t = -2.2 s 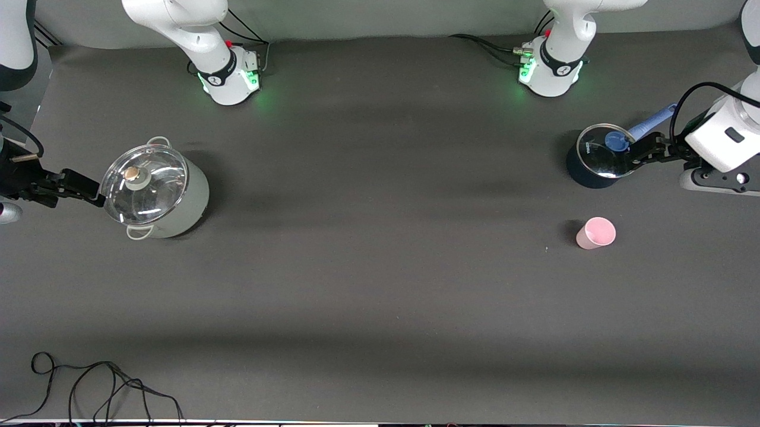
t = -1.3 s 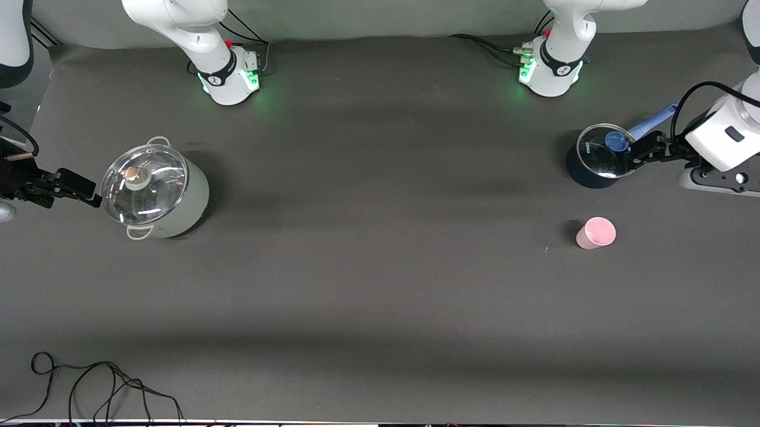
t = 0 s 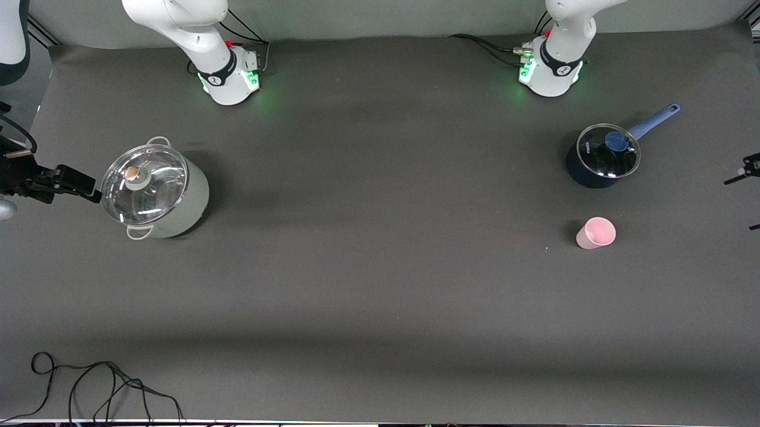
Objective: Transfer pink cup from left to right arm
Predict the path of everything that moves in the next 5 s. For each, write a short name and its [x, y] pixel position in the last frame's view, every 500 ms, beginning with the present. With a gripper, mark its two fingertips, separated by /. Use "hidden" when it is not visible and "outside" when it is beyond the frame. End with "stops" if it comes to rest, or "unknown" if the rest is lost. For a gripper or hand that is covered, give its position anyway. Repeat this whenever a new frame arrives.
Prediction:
pink cup: [596, 232] [596, 232] [596, 232] [596, 232] [596, 232] [593, 236] [588, 241] [580, 244] [572, 247] [526, 258] [455, 279]
robot's left gripper: [728, 185]/[751, 227] [723, 199]/[737, 238] [675, 217]/[685, 250] [637, 224]/[646, 255] [619, 222]/[626, 252] [595, 229]/[601, 259] [588, 231]/[593, 261] [578, 233]/[583, 263] [566, 237]/[569, 261] [521, 248]/[521, 271] [445, 269]/[447, 293]

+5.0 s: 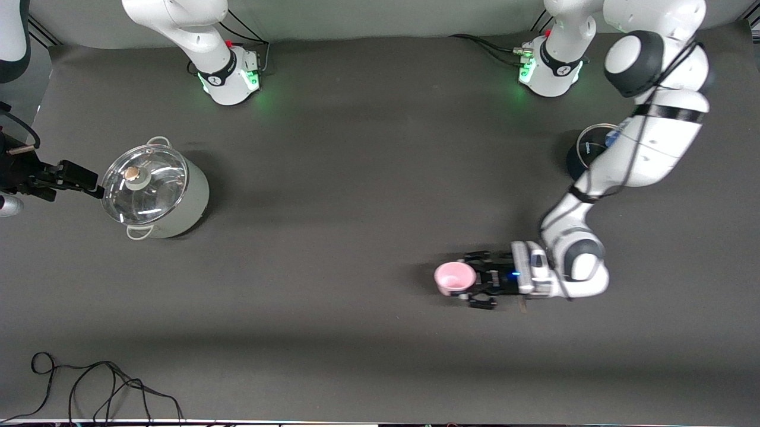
pink cup: [455, 279] [381, 279] [328, 271] [276, 232] [258, 212] [258, 212] [258, 212] [258, 212] [259, 213] [263, 215] [253, 228]
robot's left gripper: [445, 269]/[447, 293] [372, 271]/[377, 296] [319, 262]/[329, 289] [259, 216]/[271, 242] [249, 205]/[261, 231] [249, 205]/[262, 232] [249, 205]/[262, 232] [249, 206]/[262, 232] [248, 204]/[261, 230] [255, 208]/[271, 241] [262, 216]/[279, 252]
robot's right gripper: [56, 197]/[101, 194] [55, 187]/[96, 194] [63, 161]/[92, 186] [102, 156]/[125, 184] [169, 155]/[191, 189] [212, 152]/[234, 186] [229, 177]/[249, 211] [238, 185]/[254, 212] [250, 198]/[251, 199] [254, 201]/[254, 202] [241, 214]/[242, 215]

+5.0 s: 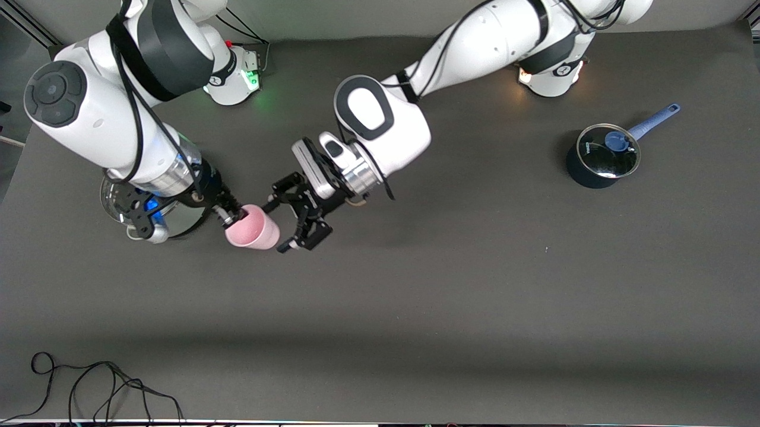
pink cup: [253, 228] [162, 239] [78, 250] [100, 267] [121, 284] [138, 295] [147, 300] stops
robot's left gripper: [262, 216]/[279, 252] [325, 252]/[339, 294] [403, 241]/[407, 284] [525, 219]/[517, 258] [596, 185]/[585, 226] [654, 148]/[660, 194] [667, 137]/[697, 177] [665, 141]/[698, 178] [665, 142]/[699, 179] [677, 148]/[717, 182] [672, 164]/[721, 187]
robot's right gripper: [241, 214]/[242, 215] [148, 247]/[148, 247] [57, 246]/[58, 246] [54, 250]/[55, 250] [94, 281]/[95, 281] [125, 300]/[126, 300] [133, 303]/[135, 303] [121, 305]/[141, 303] [89, 294]/[122, 291] [22, 246]/[62, 244] [31, 200]/[74, 195]

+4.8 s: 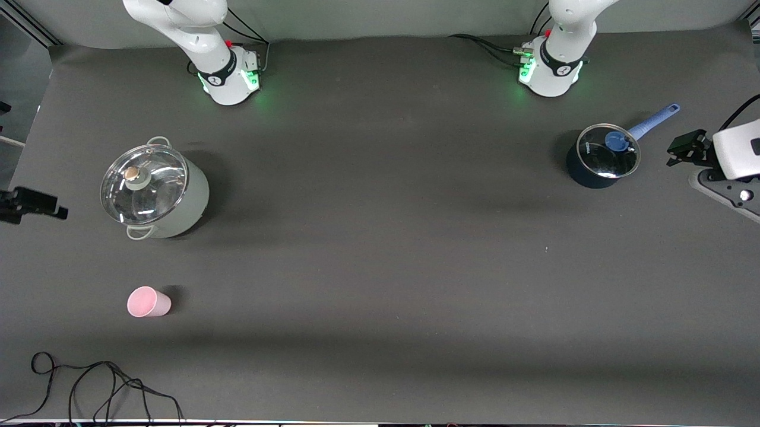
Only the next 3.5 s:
robot's left gripper: [673, 162]/[720, 187] [664, 166]/[716, 179] [641, 164]/[694, 169] [635, 167]/[689, 170] [639, 185]/[693, 189] stops
robot's right gripper: [22, 219]/[65, 215] [49, 186]/[90, 183] [58, 188]/[101, 187] [57, 189]/[99, 189] stops

